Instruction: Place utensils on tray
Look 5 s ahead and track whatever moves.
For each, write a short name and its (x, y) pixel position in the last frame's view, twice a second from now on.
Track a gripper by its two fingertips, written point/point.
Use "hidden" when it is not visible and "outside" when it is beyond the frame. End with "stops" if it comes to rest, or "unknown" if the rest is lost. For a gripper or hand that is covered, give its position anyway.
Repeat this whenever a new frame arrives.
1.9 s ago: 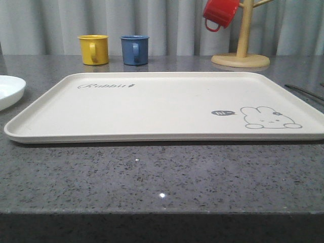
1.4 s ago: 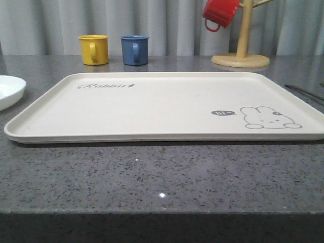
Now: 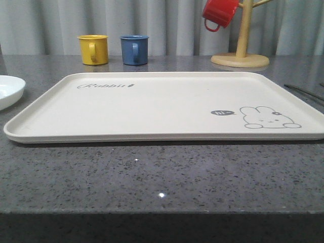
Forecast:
white plate: (10, 92) (10, 92) (10, 92) (10, 92) (10, 92) (10, 80) (12, 51) (70, 29) (114, 79) (113, 95) (113, 99)
robot's left gripper: outside outside outside outside outside outside (2, 47)/(2, 48) (126, 16)/(127, 16) (154, 69)/(155, 70) (149, 99)/(158, 104) (133, 29)/(143, 33)

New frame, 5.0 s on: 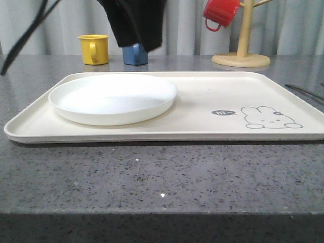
metal fork: (306, 92) (306, 92) (306, 92) (306, 92) (306, 92) (306, 92) (306, 92) (306, 92) (305, 81) (292, 55) (256, 73)
robot's left gripper: (139, 36)/(151, 40) outside outside outside outside stops
robot's right gripper: outside outside outside outside outside outside outside outside outside (275, 41)/(280, 41) (216, 76)/(221, 76)

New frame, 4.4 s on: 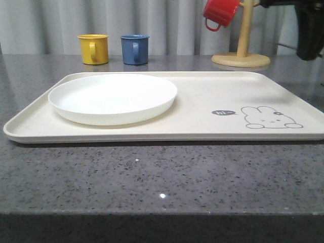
metal fork: (302, 51) (266, 68) (230, 86) (203, 100) (201, 104) stops
pair of metal chopsticks: (322, 85) (322, 85) (322, 85) (322, 85) (322, 85) (322, 85) (322, 85) (322, 85) hidden (307, 36) (249, 87)
robot's right gripper: (310, 52)/(315, 51) (223, 64)/(227, 64) (202, 91)/(206, 91) (201, 91)/(208, 92) (199, 87)/(212, 88) (263, 38)/(276, 37) outside outside outside outside (249, 86)/(260, 86)

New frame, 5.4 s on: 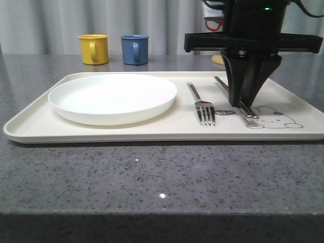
metal spoon: hidden hidden hidden hidden hidden hidden hidden (306, 52) (291, 82) (280, 106) (280, 107)
robot's right gripper: (242, 98)/(253, 98) (238, 101)/(249, 101) (238, 81)/(266, 82) outside outside outside outside outside (284, 85)/(288, 85) (278, 96)/(286, 96) (258, 47)/(277, 48)

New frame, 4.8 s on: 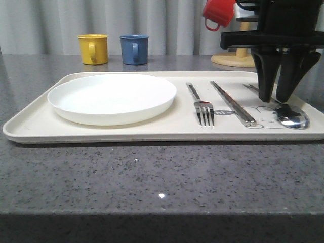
robot's right gripper: (271, 93)/(290, 94) outside outside outside outside outside outside outside outside outside outside

